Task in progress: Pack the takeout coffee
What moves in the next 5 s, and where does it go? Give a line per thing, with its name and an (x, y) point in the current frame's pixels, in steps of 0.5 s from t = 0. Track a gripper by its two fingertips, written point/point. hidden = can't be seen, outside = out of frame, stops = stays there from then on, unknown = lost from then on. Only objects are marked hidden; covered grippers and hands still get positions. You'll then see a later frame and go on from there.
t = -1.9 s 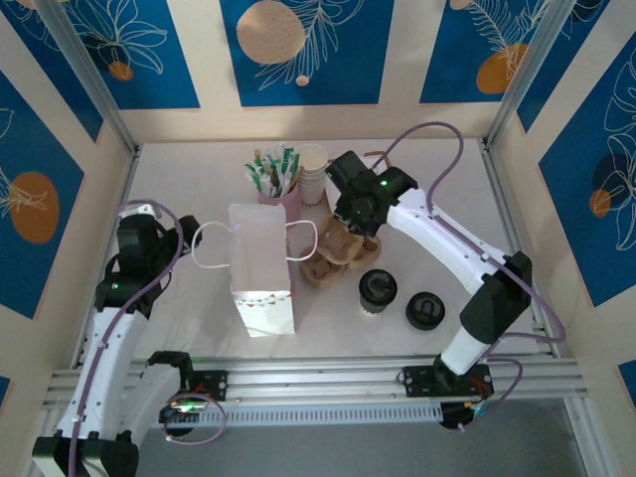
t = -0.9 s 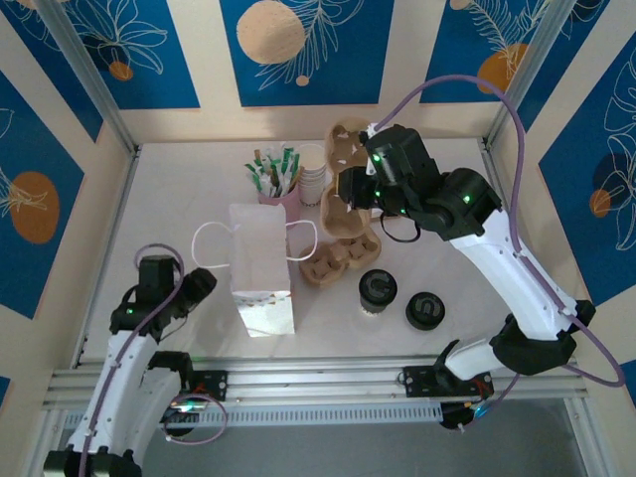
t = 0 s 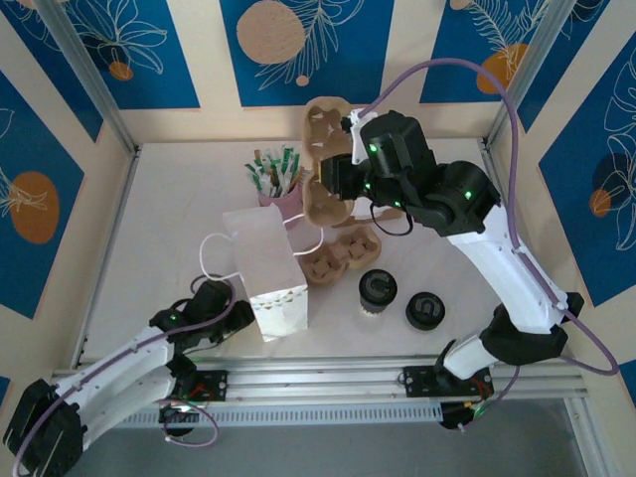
white patterned paper bag: (268, 270) (273, 272) (277, 272) stops
brown pulp cup carrier: (328, 162) (299, 184) (275, 208) (259, 225) (258, 226) (267, 220) (269, 229) (270, 239) (271, 248) stops
robot's left gripper: (237, 327)/(253, 317) (237, 327)/(256, 318) (237, 325)/(258, 318) (244, 304)/(265, 297) (224, 297)/(249, 292) (209, 280)/(234, 275) (195, 270)/(220, 266) (193, 271)/(218, 266) (192, 271)/(217, 266) (189, 270)/(214, 265) (189, 266)/(219, 261)
robot's right gripper: (325, 167)/(336, 165) (290, 189)/(301, 183) (273, 218)/(282, 211) (260, 231)/(268, 224) (258, 232)/(266, 226) (267, 225)/(275, 219) (265, 234)/(273, 228) (273, 243)/(281, 237) (275, 249)/(282, 243) (277, 253)/(284, 247) (280, 253)/(287, 247)

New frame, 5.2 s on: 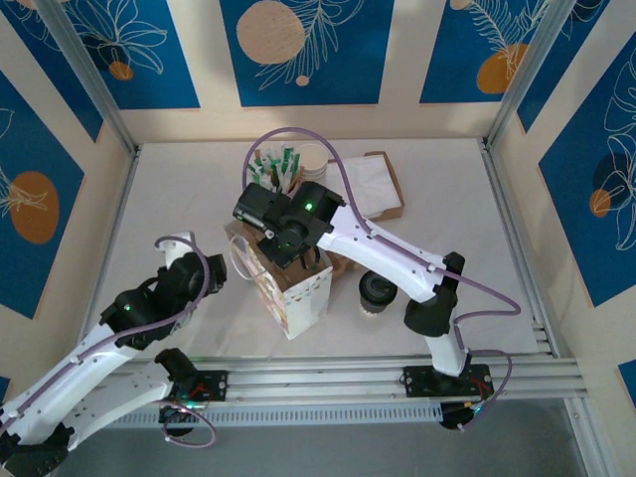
robot's left gripper: (184, 264)/(214, 258) (181, 232)/(212, 223) (209, 222)/(233, 219) (209, 228)/(233, 226) (206, 233)/(231, 230) (204, 232)/(231, 228) (205, 232)/(233, 226) (206, 230)/(233, 223) stops

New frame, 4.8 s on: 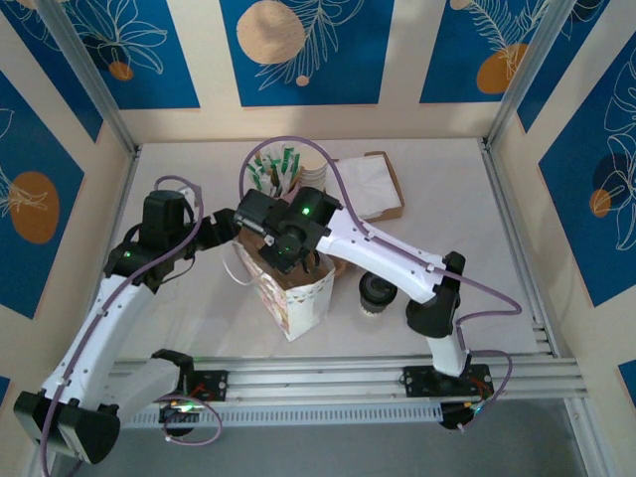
brown pulp cup carrier: (277, 253) (276, 256) (276, 260) (276, 264) (276, 269) (276, 274) stops
robot's left gripper: (208, 229)/(235, 219) (206, 228)/(234, 218) (195, 230)/(224, 220) (189, 234)/(219, 224) (190, 239)/(219, 228) (190, 242)/(218, 230) (190, 242)/(218, 230) (190, 242)/(218, 231) (188, 245)/(216, 233) (181, 248)/(211, 238) (174, 254)/(206, 244)
robot's right gripper: (282, 258)/(289, 252) (282, 262)/(289, 255) (284, 268)/(290, 262) (285, 273)/(291, 267) (283, 281)/(289, 275) (285, 287)/(290, 282) (281, 289)/(291, 280) (273, 282)/(290, 268) (263, 255)/(282, 241) (281, 228)/(303, 211) (379, 223)/(408, 216)

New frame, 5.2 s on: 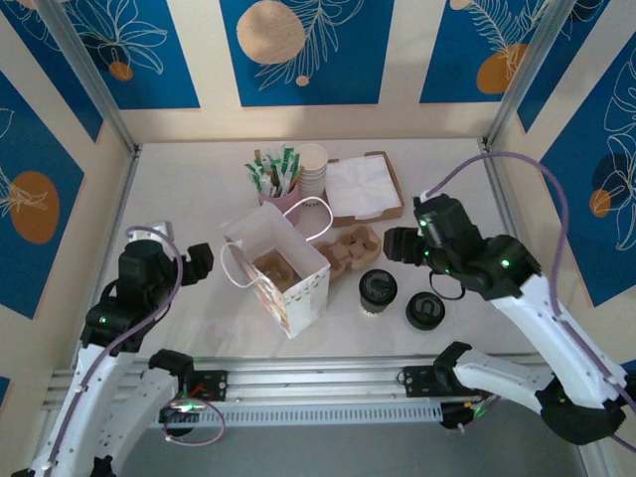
coffee cup with black lid: (377, 292) (377, 292) (377, 292) (377, 292) (375, 293) (375, 281) (361, 268) (324, 256) (288, 244) (281, 258) (281, 263)
robot's right gripper: (391, 239)/(419, 238) (374, 282)/(406, 279) (364, 286)/(397, 281) (364, 288)/(392, 282) (363, 290)/(391, 283) (365, 288)/(391, 283) (378, 249)/(406, 244) (342, 221)/(369, 204) (275, 244)/(296, 223) (278, 266)/(297, 244) (278, 268)/(300, 250)

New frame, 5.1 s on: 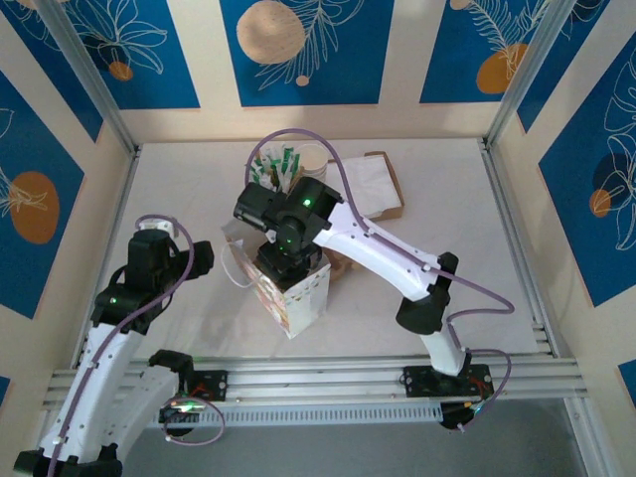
coffee cup with black lid: (281, 264) (281, 267) (282, 271) (283, 274) (284, 276) (285, 278) (285, 278) (286, 277) (286, 278) stops
robot's right gripper: (278, 269)/(300, 251) (278, 271)/(301, 255) (281, 277)/(303, 261) (282, 283)/(304, 267) (282, 287)/(304, 272) (284, 292)/(306, 277) (283, 292)/(305, 278) (282, 287)/(304, 273) (282, 288)/(304, 275) (283, 290)/(305, 276) (285, 299)/(307, 285)

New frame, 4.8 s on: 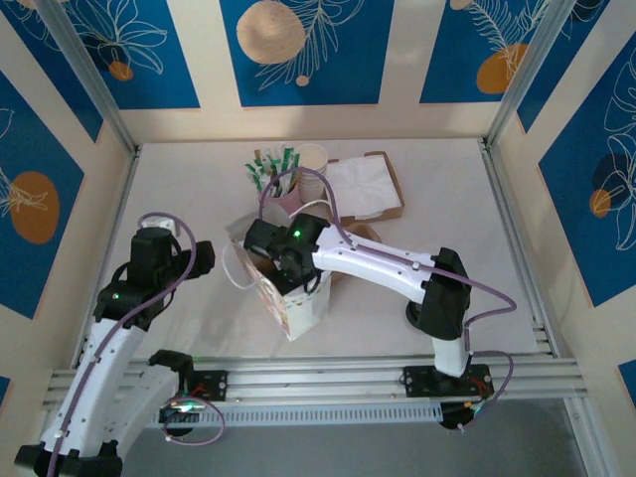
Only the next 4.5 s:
coffee cup with black lid: (287, 282) hidden hidden hidden hidden hidden hidden (287, 293) (291, 295) (292, 296)
robot's right gripper: (284, 296)/(306, 282) (285, 300)/(307, 286) (286, 302)/(307, 289) (286, 302)/(307, 289) (286, 302)/(307, 289) (285, 301)/(307, 289) (285, 302)/(307, 289) (276, 299)/(304, 284) (274, 287)/(305, 268) (279, 280)/(310, 261)

